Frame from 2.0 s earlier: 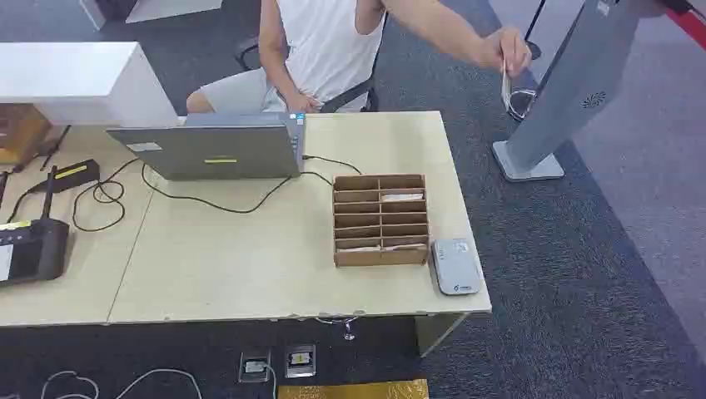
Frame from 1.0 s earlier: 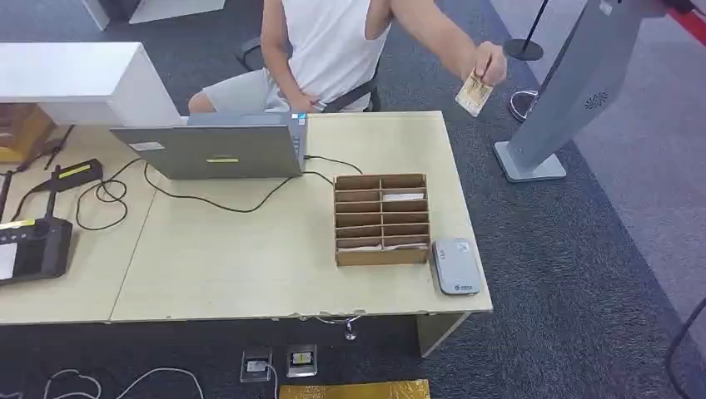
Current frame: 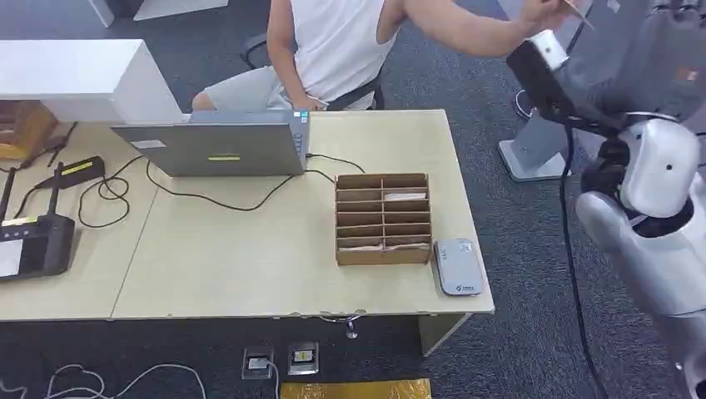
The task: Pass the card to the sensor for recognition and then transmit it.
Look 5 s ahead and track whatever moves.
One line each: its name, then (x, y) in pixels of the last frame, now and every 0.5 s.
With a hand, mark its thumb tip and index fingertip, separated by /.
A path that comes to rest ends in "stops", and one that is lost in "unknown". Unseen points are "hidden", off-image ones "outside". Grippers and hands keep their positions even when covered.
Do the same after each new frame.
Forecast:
beige printed card: (578, 13) (466, 105) (440, 137) (445, 142) (450, 147) (478, 168) (502, 190) (483, 227) (470, 247) (461, 261) (457, 260)
robot hand: (590, 88)/(651, 2) (459, 132)/(490, 41) (435, 150)/(452, 69) (444, 152)/(457, 95) (454, 153)/(462, 121) (484, 171)/(486, 156) (507, 195)/(508, 181) (488, 232)/(488, 218) (474, 252)/(472, 239) (464, 267)/(456, 254) (460, 267)/(447, 255)
human hand on the right: (560, 10)/(570, 2) (445, 93)/(458, 87) (424, 121)/(435, 122) (396, 132)/(399, 133) (369, 143)/(364, 144) (352, 151)/(342, 152) stops
human hand on the left: (324, 104)/(316, 112) (322, 106)/(314, 114) (322, 106)/(314, 114) (318, 106)/(311, 114) (314, 107)/(308, 115) (310, 107)/(304, 116) stops

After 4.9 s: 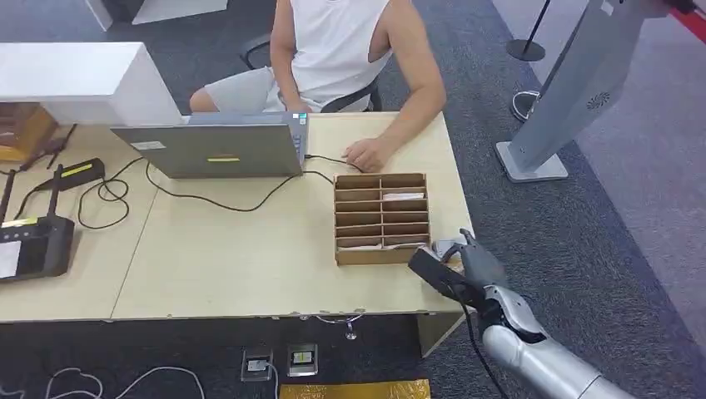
beige printed card: (456, 262) (461, 250) (454, 219) (438, 175) (422, 132) (388, 134) (350, 144) (334, 146) stops
robot hand: (459, 270)/(446, 258) (464, 257)/(452, 245) (456, 226)/(448, 212) (441, 183)/(438, 166) (426, 140)/(427, 120) (439, 136)/(445, 86) (433, 165)/(428, 97) (410, 260)/(389, 180) (386, 304)/(381, 232) (403, 268)/(407, 201) (402, 266)/(398, 196)
human hand on the right: (353, 153)/(343, 155) (354, 153)/(344, 156) (366, 145)/(360, 150) (386, 132)/(385, 140) (405, 118)/(411, 130) (383, 129)/(381, 139) (356, 139)/(357, 146) (344, 145)/(349, 151) stops

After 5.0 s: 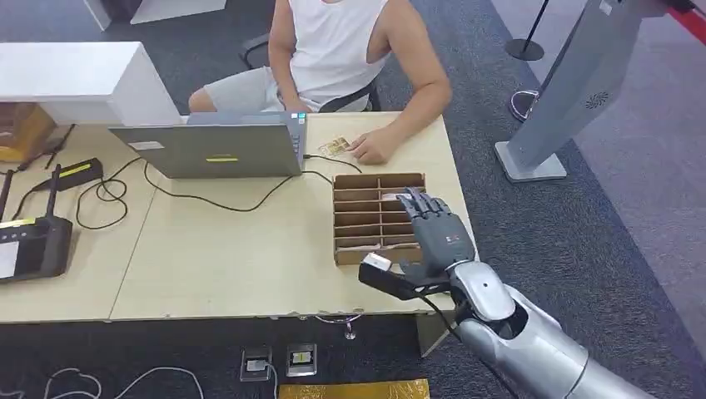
thin white card: (405, 247) (405, 247) (405, 247) (405, 247) (405, 247) (405, 247) (405, 247) (405, 247) (405, 246) (406, 245) (413, 212)
robot hand: (402, 266)/(398, 196) (392, 280)/(383, 216) (393, 283)/(384, 221) (400, 280)/(394, 220) (414, 273)/(410, 214) (419, 270)/(415, 212) (414, 268)/(411, 213) (408, 266)/(404, 215) (405, 258)/(405, 225) (407, 251)/(410, 234) (415, 218)/(416, 200)

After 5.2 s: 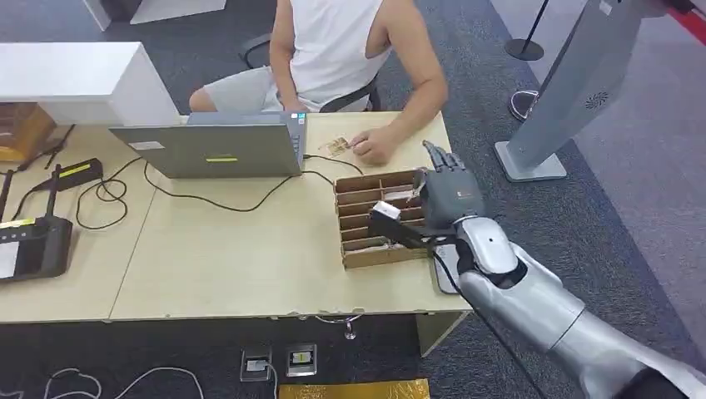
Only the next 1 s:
thin white card: (417, 190) (413, 164) (410, 137)
robot hand: (420, 196)/(419, 177) (413, 171)/(416, 150) (405, 146)/(413, 122)
human hand on the right: (349, 143)/(354, 150) (372, 134)/(378, 141) (395, 125)/(402, 132)

